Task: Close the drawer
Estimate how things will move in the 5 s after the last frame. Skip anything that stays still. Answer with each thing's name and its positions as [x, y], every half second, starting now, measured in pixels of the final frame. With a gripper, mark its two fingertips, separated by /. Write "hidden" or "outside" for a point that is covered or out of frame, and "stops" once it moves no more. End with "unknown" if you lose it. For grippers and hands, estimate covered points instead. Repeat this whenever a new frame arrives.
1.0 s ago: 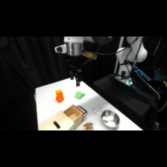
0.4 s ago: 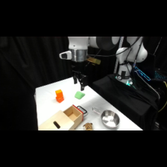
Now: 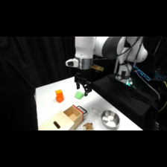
wooden drawer with red front: [71, 117] [71, 117] [71, 117] [71, 117] [71, 117] [71, 117] [70, 118] [67, 121] [65, 122] [63, 123] [62, 124]
black robot gripper: [78, 89]/[86, 96] [79, 96]/[87, 103] [80, 101]/[87, 108] [79, 104]/[86, 112] [78, 108]/[85, 115] [78, 110]/[85, 118] [77, 112]/[84, 119] [74, 114]/[81, 121] [72, 115]/[79, 122] [70, 116]/[77, 122] [68, 116]/[75, 123]

